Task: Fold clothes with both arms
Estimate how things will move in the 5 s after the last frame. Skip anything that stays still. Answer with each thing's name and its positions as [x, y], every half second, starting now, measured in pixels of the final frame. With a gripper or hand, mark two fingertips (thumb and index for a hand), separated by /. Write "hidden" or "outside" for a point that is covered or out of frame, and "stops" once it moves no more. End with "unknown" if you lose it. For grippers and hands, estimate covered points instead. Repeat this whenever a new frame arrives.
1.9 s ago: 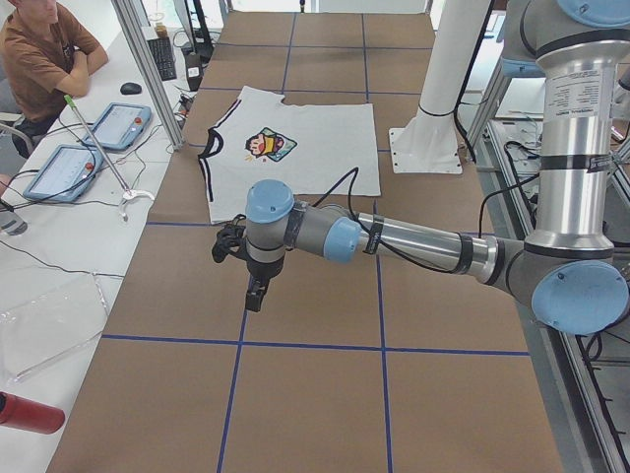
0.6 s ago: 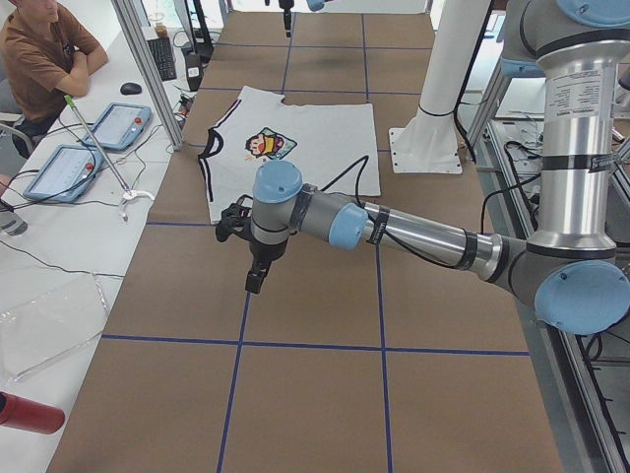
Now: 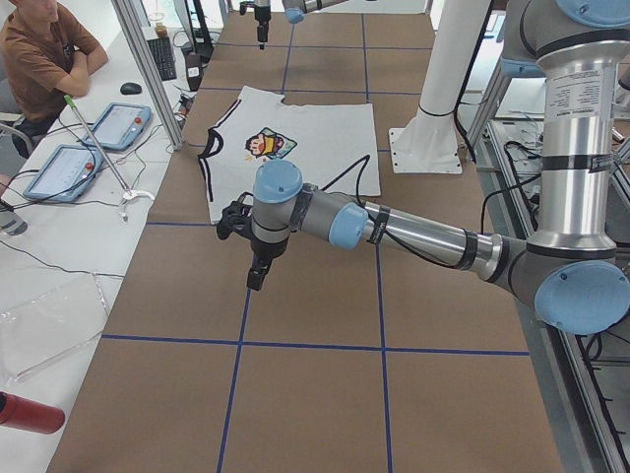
robot's left gripper: [257, 284]/[272, 255] [258, 275]/[273, 246] [256, 270]/[272, 241] [257, 270]/[273, 242] [257, 271]/[273, 243] [257, 272]/[273, 244] [257, 272]/[273, 243] [257, 270]/[273, 242] [253, 268]/[269, 239] [234, 235]/[243, 208] [225, 220]/[233, 196]
robot's right gripper: [257, 54]/[261, 48] [246, 72]/[252, 65] [242, 82]/[248, 75] [242, 89]/[247, 82] [243, 92]/[246, 88] [242, 90]/[242, 89] [239, 103]/[239, 103] [231, 117]/[231, 117] [229, 119]/[231, 116] [241, 110]/[246, 102] [276, 83]/[280, 77]

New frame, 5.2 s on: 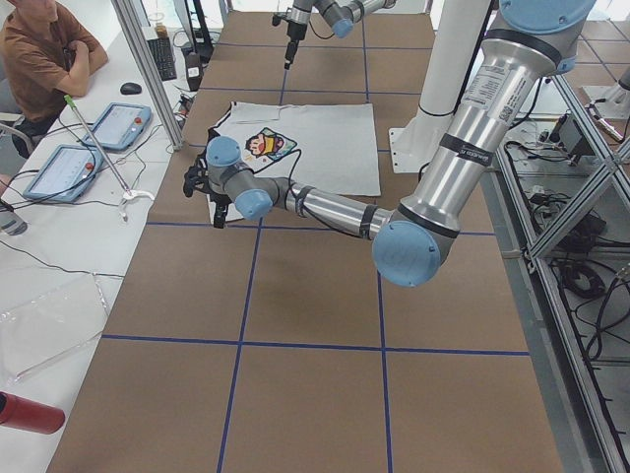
human hand on the left: [73, 47]/[71, 42] [45, 31]/[44, 21] [27, 20]/[26, 7] [27, 21]/[26, 9] [27, 22]/[25, 11] [27, 22]/[24, 11] [27, 22]/[24, 12] [26, 23]/[23, 12] [30, 23]/[27, 12] [50, 22]/[51, 13] [70, 22]/[74, 14]
human hand on the right: [61, 72]/[55, 79] [61, 74]/[55, 81] [61, 75]/[55, 82] [61, 75]/[55, 82] [61, 75]/[55, 82] [61, 75]/[55, 82] [61, 75]/[55, 82] [61, 75]/[55, 82] [63, 70]/[57, 76] [71, 46]/[67, 46] [79, 22]/[77, 15]
robot's left gripper: [222, 224]/[229, 200] [209, 233]/[213, 210] [211, 228]/[214, 209] [217, 225]/[219, 210] [219, 224]/[221, 215] [219, 214]/[219, 214] [219, 179]/[219, 179] [230, 166]/[230, 165] [224, 167]/[224, 166] [238, 158]/[240, 142] [276, 154]/[278, 136]
robot's right gripper: [284, 73]/[288, 68] [299, 59]/[302, 55] [301, 58]/[304, 54] [301, 59]/[305, 54] [302, 59]/[305, 54] [302, 59]/[305, 54] [302, 59]/[305, 55] [302, 60]/[306, 55] [302, 60]/[306, 55] [303, 62]/[308, 58] [321, 84]/[330, 79]

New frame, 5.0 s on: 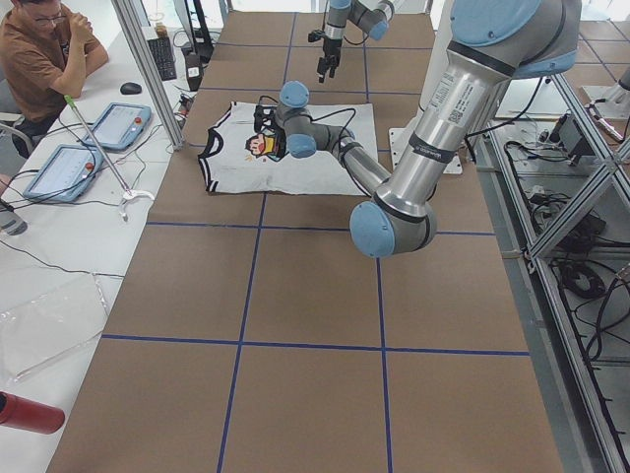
human hand on the left: [71, 22]/[75, 14] [48, 102]/[53, 104] [44, 130]/[48, 136] [51, 124]/[55, 131] [55, 116]/[60, 122] [56, 101]/[63, 107] [60, 86]/[68, 90] [67, 71]/[73, 72] [73, 56]/[79, 54] [75, 51]/[81, 48] [75, 52]/[81, 48]
human hand on the right: [79, 22]/[77, 15] [60, 74]/[61, 81] [54, 96]/[55, 108] [55, 97]/[57, 110] [54, 98]/[57, 110] [53, 97]/[54, 109] [54, 91]/[54, 102] [57, 83]/[54, 92] [60, 75]/[55, 82] stops
robot's left gripper: [277, 154]/[278, 136] [298, 147]/[297, 125] [302, 143]/[301, 120] [306, 142]/[304, 119] [308, 147]/[307, 123] [308, 147]/[307, 123] [307, 149]/[305, 125] [324, 159]/[321, 137] [360, 182]/[352, 162] [380, 198]/[371, 182] [384, 200]/[376, 187]
robot's right gripper: [321, 84]/[331, 79] [344, 101]/[355, 95] [361, 105]/[373, 100] [366, 107]/[378, 102] [366, 108]/[377, 103] [368, 108]/[375, 106] [370, 108]/[372, 107] stops

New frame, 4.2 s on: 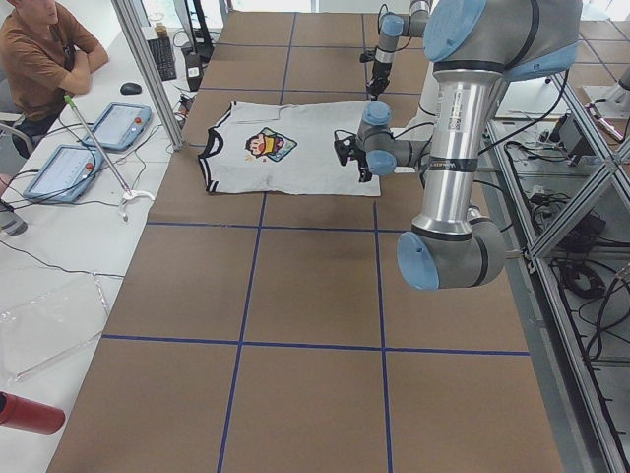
white printed T-shirt: [291, 149] [291, 149] [291, 149] [291, 149] [294, 148] [296, 147] [291, 148] [285, 149] [279, 150] [274, 149] [269, 149]
robot's left gripper: [368, 190]/[360, 171] [384, 199]/[374, 184] [383, 200]/[376, 189] [380, 196]/[377, 193] [382, 184]/[382, 184] [393, 170]/[393, 170] [393, 157]/[393, 157] [344, 143]/[344, 143] [291, 160]/[291, 160] [259, 176]/[259, 176] [240, 183]/[240, 182]
robot's right gripper: [373, 104]/[373, 104] [373, 104]/[373, 103] [372, 103]/[373, 103] [372, 103]/[372, 103] [374, 103]/[374, 103] [384, 101]/[384, 101] [385, 90]/[385, 90] [355, 85]/[355, 84] [314, 87]/[314, 87] [279, 89]/[279, 89] [255, 93]/[255, 93]

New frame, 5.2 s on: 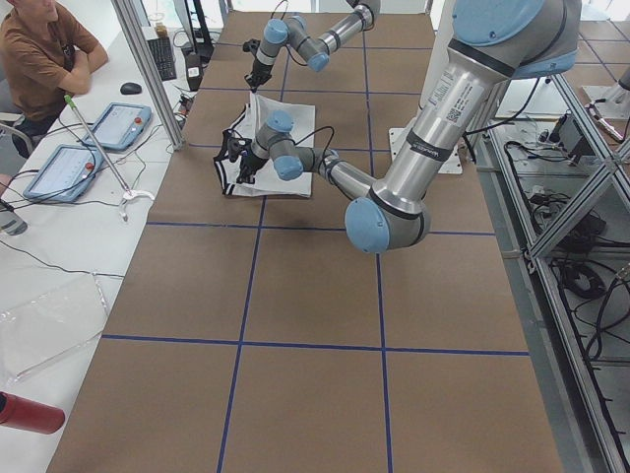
white printed T-shirt: [268, 149] [268, 149] [268, 149] [268, 150] [268, 150] [268, 150] [268, 150] [268, 150] [268, 150] [279, 147] [297, 142]
robot's left gripper: [237, 183]/[237, 183] [233, 187]/[233, 187] [229, 193]/[229, 187] [223, 194]/[223, 182] [226, 188]/[226, 176] [226, 188]/[226, 176] [226, 188]/[226, 176] [227, 189]/[228, 177] [228, 190]/[228, 177] [228, 187]/[229, 175] [242, 179]/[243, 166]
robot's right gripper: [252, 94]/[252, 94] [248, 98]/[249, 98] [245, 97]/[250, 96] [255, 92]/[262, 90] [288, 98]/[298, 96] [304, 105]/[315, 102] [306, 108]/[317, 106] [307, 109]/[317, 107] [309, 109]/[310, 109] [316, 102]/[317, 102] [374, 92]/[374, 92]

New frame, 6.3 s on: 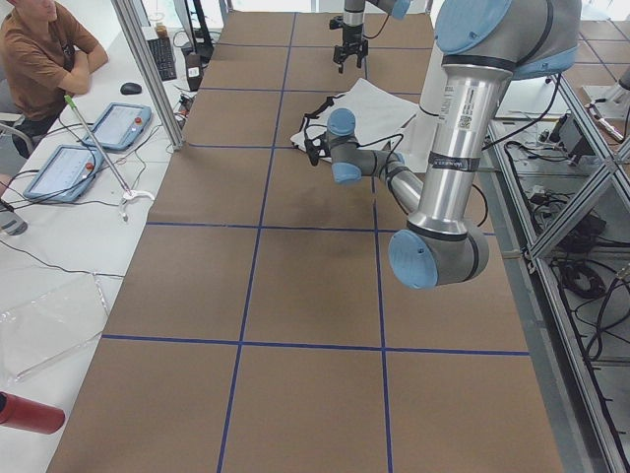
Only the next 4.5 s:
white printed T-shirt: [358, 126] [358, 126] [358, 126] [358, 126] [358, 126] [353, 128] [348, 130] [334, 135] [316, 143] [297, 150]
robot's left gripper: [332, 172]/[325, 150] [359, 173]/[349, 155] [356, 175]/[347, 160] [355, 177]/[347, 165] [358, 178]/[351, 166] [358, 177]/[354, 171] [348, 175]/[348, 175] [286, 169]/[286, 168] [231, 165]/[231, 164] [228, 162]/[227, 149]
robot's right gripper: [345, 76]/[362, 70] [303, 67]/[321, 65] [295, 65]/[312, 63] [294, 67]/[311, 64] [294, 67]/[311, 64] [293, 66]/[310, 64] [292, 65]/[309, 63] [290, 65]/[307, 64] [294, 70]/[310, 69] [309, 86]/[324, 83]

